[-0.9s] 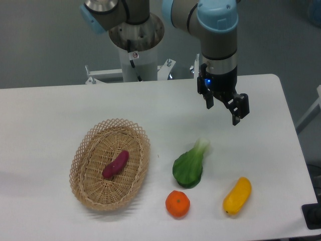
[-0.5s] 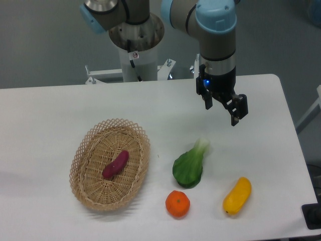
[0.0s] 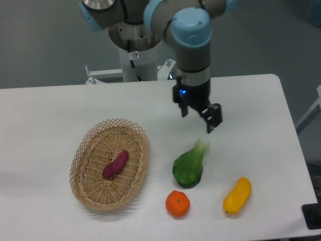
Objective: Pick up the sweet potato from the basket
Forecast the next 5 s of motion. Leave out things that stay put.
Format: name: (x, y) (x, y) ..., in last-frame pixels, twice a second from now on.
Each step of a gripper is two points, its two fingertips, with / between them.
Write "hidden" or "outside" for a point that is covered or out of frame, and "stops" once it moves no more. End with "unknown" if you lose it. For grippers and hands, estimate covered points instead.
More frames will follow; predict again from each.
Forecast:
purple sweet potato: (116, 164) (116, 164) (116, 164) (116, 164) (116, 164) (114, 164) (114, 172) (151, 161) (200, 144) (228, 127) (240, 119)
gripper: (210, 131)/(187, 115) (163, 148)/(136, 138) (133, 165)/(109, 154) (123, 167)/(101, 154) (124, 171)/(103, 158) (116, 168)/(112, 165) (116, 173)/(112, 170) (145, 179)/(140, 176) (204, 146)/(198, 144) (232, 131)/(227, 128) (244, 124)/(239, 121)

